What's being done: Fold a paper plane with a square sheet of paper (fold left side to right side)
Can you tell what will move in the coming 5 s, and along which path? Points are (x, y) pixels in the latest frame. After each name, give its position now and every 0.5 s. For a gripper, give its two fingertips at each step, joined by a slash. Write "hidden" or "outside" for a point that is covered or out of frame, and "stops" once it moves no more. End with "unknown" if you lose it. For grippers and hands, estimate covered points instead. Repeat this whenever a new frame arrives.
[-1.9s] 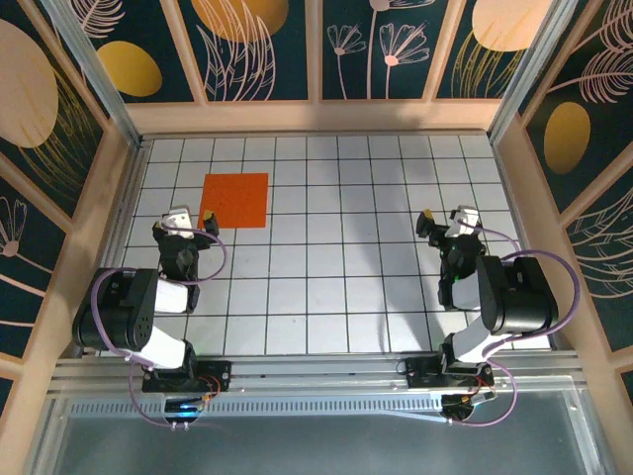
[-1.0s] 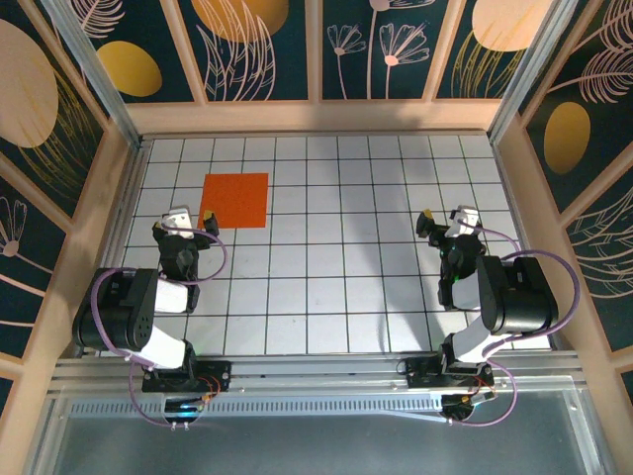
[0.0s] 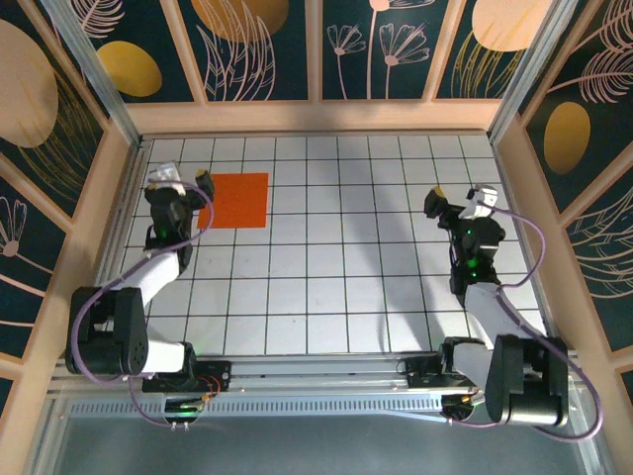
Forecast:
orange paper sheet: (233, 200) (233, 200) (235, 205) (253, 224) (280, 245) (295, 252) (307, 258) stops
robot's left gripper: (163, 182)/(199, 173) (214, 170)/(234, 163) (234, 192)/(245, 188) (249, 215)/(256, 212) (291, 241)/(296, 238) (304, 247)/(311, 242) (290, 237)/(301, 233) (288, 262)/(293, 261) (288, 265)/(292, 264) (291, 265)/(295, 263) (290, 262)/(298, 259)
robot's right gripper: (437, 189)/(471, 196) (423, 189)/(452, 198) (414, 197)/(441, 207) (413, 195)/(441, 206) (411, 198)/(438, 210) (402, 194)/(429, 204) (345, 216)/(376, 216) (314, 237)/(343, 231) (312, 243)/(340, 236) (308, 252)/(329, 246) (315, 252)/(322, 250)

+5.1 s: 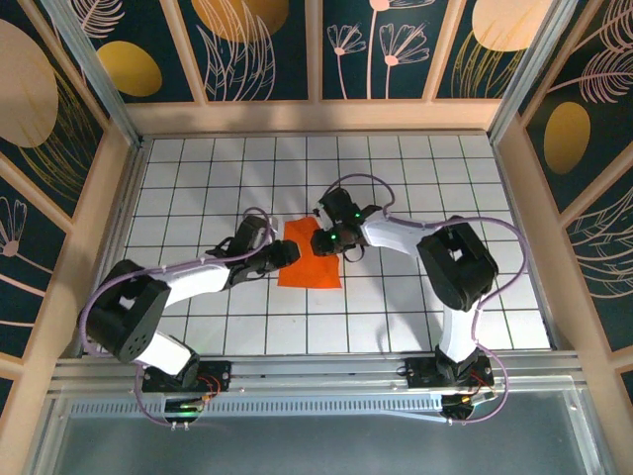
orange paper sheet: (311, 254) (331, 219) (322, 217) (315, 216) (314, 229) (313, 250) (313, 252) (313, 255) (321, 254) stops
robot's left gripper: (287, 256)/(297, 252) (264, 231)/(281, 228) (272, 210)/(284, 220) (289, 213)/(290, 214) (291, 225)/(291, 225) (290, 247)/(290, 247) (288, 253)/(290, 252) (288, 250)/(297, 246) (313, 245)/(324, 241) (319, 247)/(327, 245) (322, 247)/(322, 247)
robot's right gripper: (316, 250)/(323, 248) (328, 216)/(332, 215) (327, 214)/(328, 212) (324, 215)/(325, 213) (341, 213)/(354, 210) (347, 237)/(356, 239) (343, 251)/(343, 251) (343, 251)/(343, 251) (342, 251)/(342, 251) (342, 250)/(342, 250) (341, 235)/(352, 239)

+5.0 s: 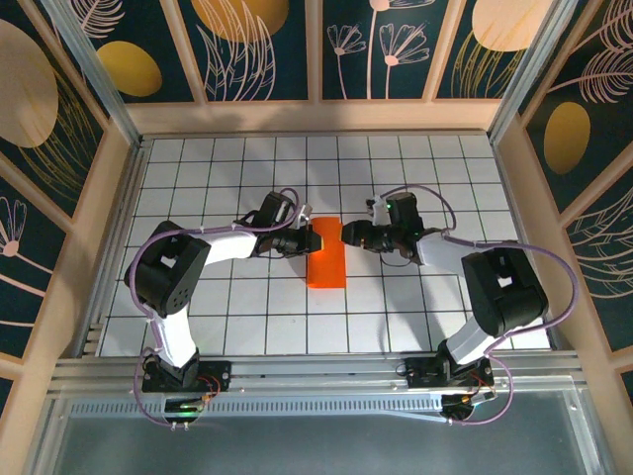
robot's left gripper: (322, 247)/(322, 247) (323, 247)/(323, 247) (317, 245)/(324, 243) (306, 246)/(318, 243) (309, 253)/(321, 249) stops
robot's right gripper: (340, 236)/(352, 239) (329, 247)/(336, 250) (334, 249)/(334, 249) (337, 250)/(337, 250) (338, 252)/(339, 252) (337, 251)/(344, 253) (360, 229)/(372, 233) (362, 233)/(374, 236) (361, 234)/(374, 237) (361, 235)/(373, 239) (357, 238)/(364, 241)

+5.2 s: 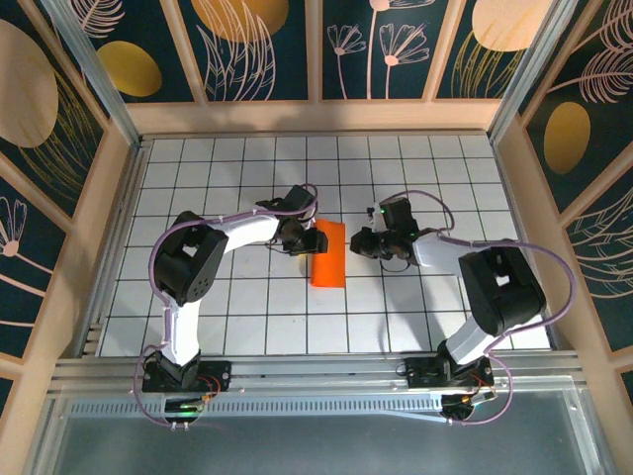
robot's left gripper: (309, 254)/(323, 252) (309, 254)/(323, 252) (308, 252)/(323, 251) (300, 236)/(317, 235) (326, 241)/(326, 241) (322, 249)/(322, 249) (314, 253)/(314, 253) (307, 248)/(308, 248) (324, 254)/(324, 254) stops
robot's right gripper: (351, 246)/(352, 247) (335, 255)/(336, 255) (336, 257)/(336, 257) (336, 257)/(336, 257) (336, 257)/(336, 257) (336, 257)/(336, 257) (336, 257)/(336, 257) (336, 257)/(336, 257) (336, 257)/(336, 257) (336, 257)/(336, 257) (330, 244)/(331, 244)

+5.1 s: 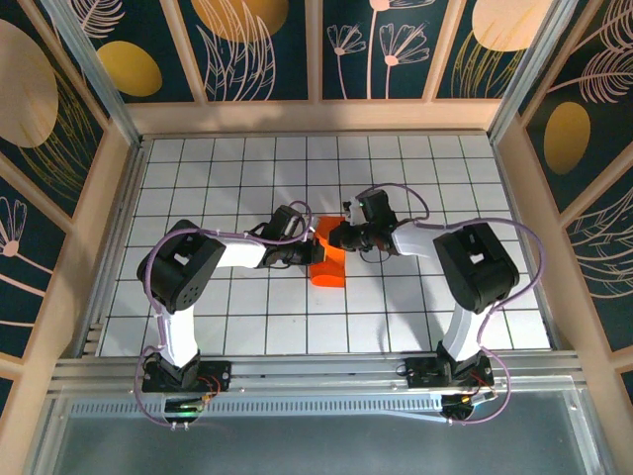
robot's left gripper: (323, 256)/(323, 256) (322, 257)/(322, 257) (311, 276)/(311, 276) (310, 270)/(310, 270) (321, 269)/(321, 269) (318, 280)/(318, 280) (312, 290)/(312, 290) (319, 265)/(319, 265) (320, 267)/(320, 267) stops
robot's right gripper: (328, 242)/(329, 242) (327, 244)/(327, 244) (327, 244)/(327, 244) (327, 244)/(327, 244) (327, 244)/(327, 244) (327, 244)/(327, 244) (327, 244)/(327, 244) (327, 244)/(327, 244) (326, 241)/(330, 241) (334, 256)/(334, 256) (333, 270)/(333, 270)

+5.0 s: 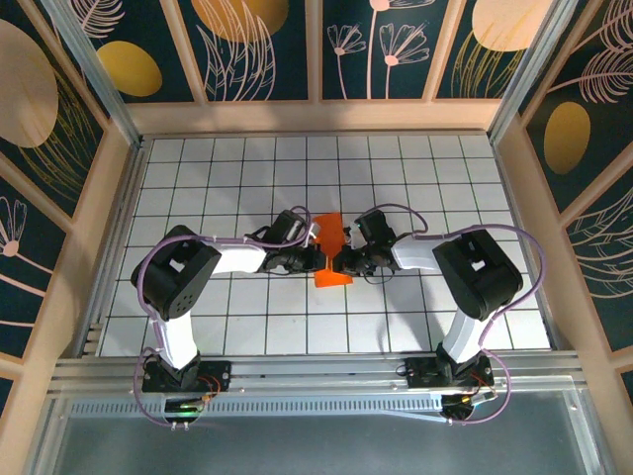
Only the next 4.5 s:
robot's left gripper: (325, 265)/(325, 265) (325, 250)/(325, 250) (322, 249)/(322, 249) (317, 241)/(317, 241) (306, 215)/(306, 215) (299, 213)/(299, 213) (316, 227)/(316, 227) (316, 238)/(316, 238) (316, 233)/(316, 233) (310, 217)/(311, 217)

